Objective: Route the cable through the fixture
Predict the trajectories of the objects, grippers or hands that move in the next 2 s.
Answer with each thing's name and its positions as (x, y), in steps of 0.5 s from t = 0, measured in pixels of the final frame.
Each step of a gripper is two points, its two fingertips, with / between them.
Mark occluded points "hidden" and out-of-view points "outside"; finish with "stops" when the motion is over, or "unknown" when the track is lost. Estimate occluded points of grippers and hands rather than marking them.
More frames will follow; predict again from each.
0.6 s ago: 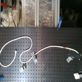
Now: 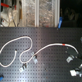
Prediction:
white cable with red band: (32, 50) (31, 48) (31, 48) (31, 47) (31, 47)
robot gripper: (79, 55)/(77, 56) (74, 50)/(73, 51) (71, 47)/(70, 48) (70, 45)/(69, 46) (69, 44)/(68, 45)

